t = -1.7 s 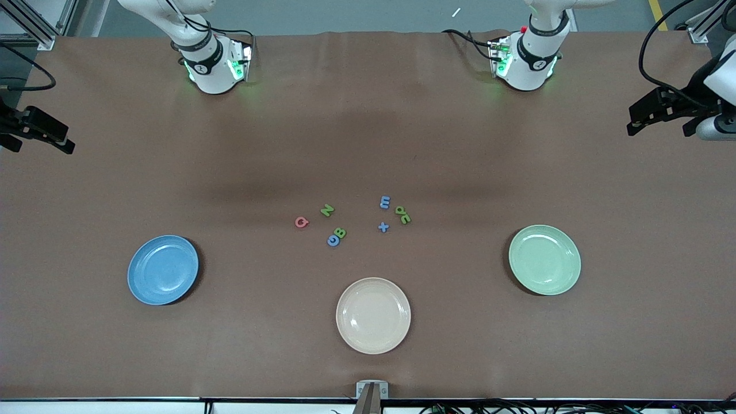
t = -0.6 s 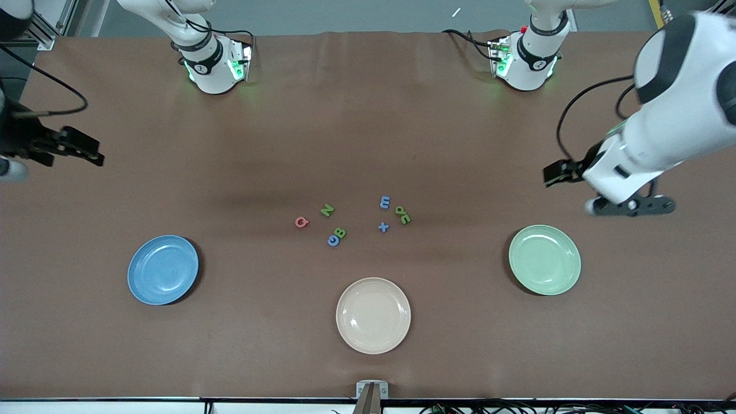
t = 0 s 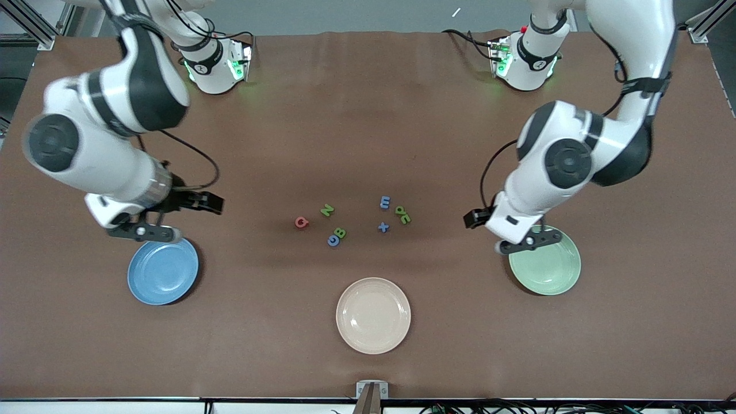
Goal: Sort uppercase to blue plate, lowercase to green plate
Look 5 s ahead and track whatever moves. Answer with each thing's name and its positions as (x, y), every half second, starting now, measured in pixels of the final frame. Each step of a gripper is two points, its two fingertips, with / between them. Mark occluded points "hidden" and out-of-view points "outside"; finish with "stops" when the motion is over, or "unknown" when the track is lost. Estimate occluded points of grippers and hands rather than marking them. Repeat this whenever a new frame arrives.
red letter Q: (301, 222) (301, 222) (301, 222) hidden hidden hidden hidden hidden (289, 231) (288, 233) hidden
robot's left gripper: (471, 226)/(505, 218) (431, 235)/(460, 223) (408, 228)/(426, 219) (405, 222)/(418, 217) (401, 224)/(413, 218) (398, 224)/(409, 219) (407, 230)/(414, 226) (466, 254)/(473, 249) (515, 262)/(523, 259) (541, 259)/(551, 255) (522, 250)/(551, 240)
robot's right gripper: (185, 207)/(222, 211) (260, 213)/(289, 226) (281, 220)/(306, 235) (286, 223)/(307, 237) (291, 225)/(306, 235) (294, 218)/(309, 227) (297, 215)/(311, 224) (299, 216)/(307, 221) (293, 222)/(297, 224) (285, 220)/(301, 231) (280, 227)/(297, 236)

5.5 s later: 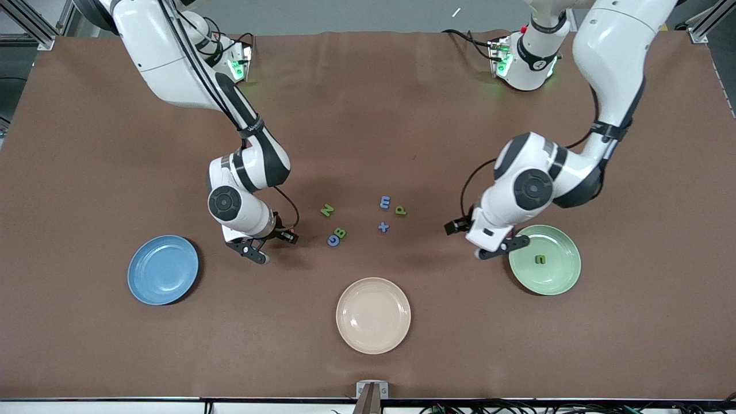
robot's left gripper: (452, 231)/(482, 221) (409, 225)/(438, 217) (397, 219)/(422, 217) (389, 215)/(412, 215) (392, 215)/(408, 215) (395, 214)/(406, 214) (419, 229)/(430, 229) (471, 251)/(483, 251) (528, 258)/(541, 259) (545, 256)/(564, 259) (515, 245)/(549, 247)
robot's right gripper: (276, 230)/(293, 239) (285, 225)/(300, 232) (289, 226)/(295, 229) (288, 227)/(293, 230) (284, 228)/(296, 233) (279, 232)/(291, 238) (277, 234)/(291, 240) (280, 236)/(289, 240) (255, 246)/(265, 249) (197, 261)/(208, 262) (160, 264)/(172, 264)

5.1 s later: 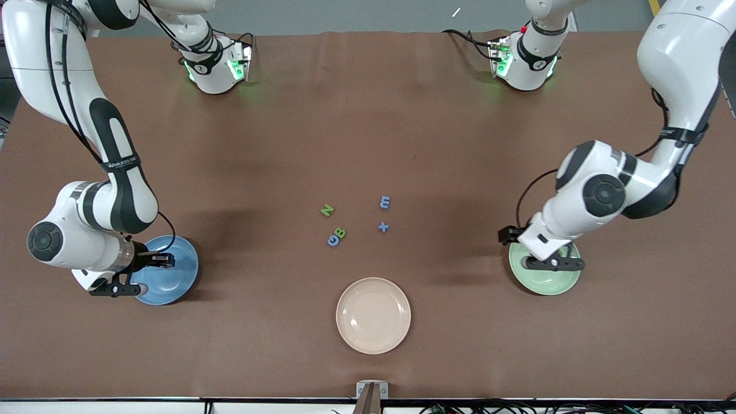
robot's left gripper: (505, 243)/(539, 244) (431, 221)/(459, 217) (394, 202)/(417, 200) (381, 202)/(400, 203) (378, 201)/(396, 202) (382, 201)/(391, 201) (402, 225)/(411, 224) (468, 251)/(478, 251) (539, 256)/(549, 257) (539, 245)/(549, 247) (528, 241)/(548, 244)
robot's right gripper: (160, 264)/(172, 264) (172, 260)/(195, 260) (247, 232)/(268, 239) (305, 209)/(324, 221) (317, 207)/(334, 219) (318, 209)/(330, 217) (323, 209)/(331, 215) (290, 227)/(300, 232) (206, 256)/(217, 258) (170, 259)/(181, 259) (165, 262)/(190, 262)

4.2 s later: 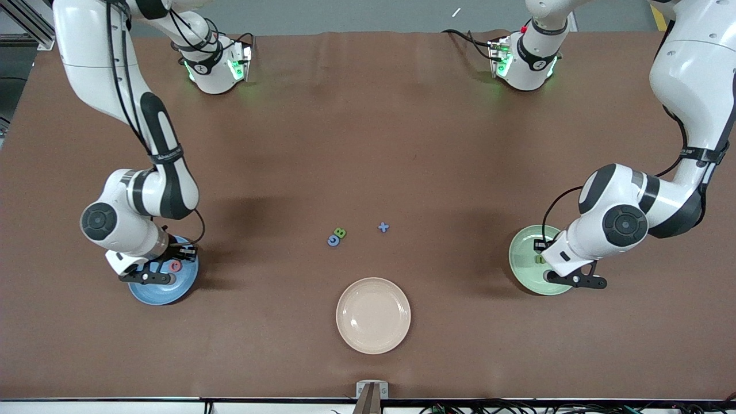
robot's left gripper: (545, 253)/(555, 254) (532, 241)/(542, 242) (529, 247)/(560, 252) (492, 242)/(527, 247) (433, 229)/(459, 224) (388, 232)/(406, 220) (380, 235)/(394, 221) (378, 233)/(392, 220) (382, 233)/(388, 228) (409, 248)/(416, 242) (473, 257)/(481, 252)
robot's right gripper: (181, 259)/(193, 259) (165, 260)/(183, 260) (189, 253)/(214, 257) (270, 230)/(293, 240) (311, 225)/(331, 238) (321, 230)/(340, 241) (328, 233)/(340, 240) (331, 235)/(340, 240) (306, 244)/(315, 248) (241, 256)/(252, 258) (188, 263)/(199, 263)

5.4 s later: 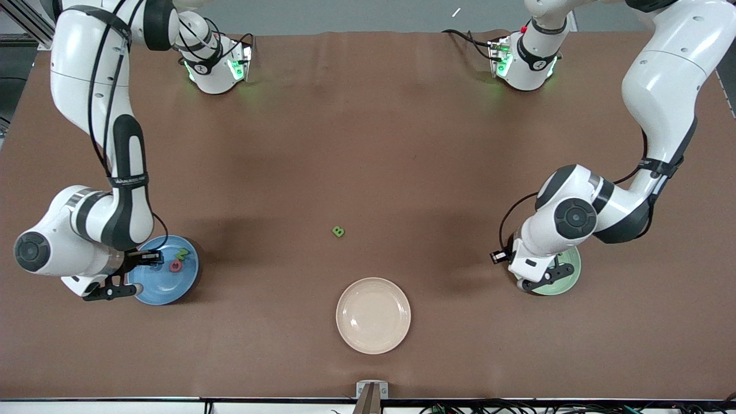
robot's left gripper: (500, 259)/(509, 255) (529, 261)/(537, 258) (533, 260)/(541, 257) (529, 265)/(550, 258) (551, 262)/(587, 255) (563, 249)/(606, 244) (564, 244)/(610, 239) (596, 211)/(643, 204) (631, 156)/(681, 151) (637, 132)/(687, 129) (620, 133)/(669, 131)
robot's right gripper: (151, 262)/(162, 261) (138, 263)/(161, 258) (198, 253)/(226, 256) (268, 231)/(297, 238) (314, 224)/(337, 239) (327, 227)/(347, 243) (334, 224)/(350, 236) (339, 226)/(347, 232) (327, 233)/(336, 238) (267, 251)/(278, 254) (204, 265)/(215, 266)

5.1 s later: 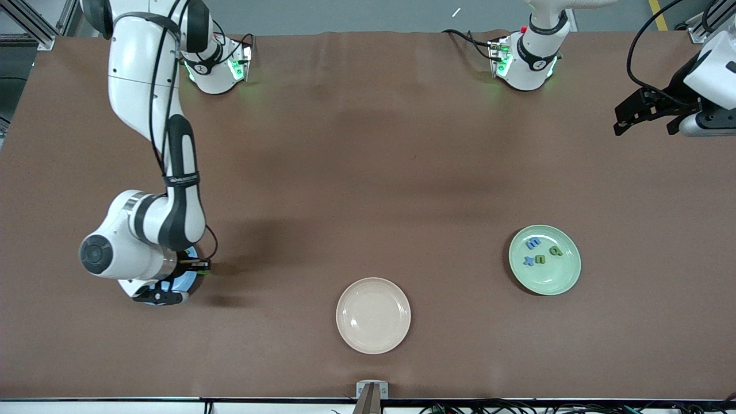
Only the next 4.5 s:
green letter B: hidden (166, 273) (173, 286) stops
robot's right gripper: (199, 266)/(209, 266) (162, 268)/(174, 267) (131, 281)/(163, 276) (111, 280)/(147, 270) (83, 235)/(122, 227) (60, 164)/(104, 161) (59, 142)/(105, 143) (59, 142)/(105, 143) (50, 146)/(97, 147) (34, 152)/(82, 155)

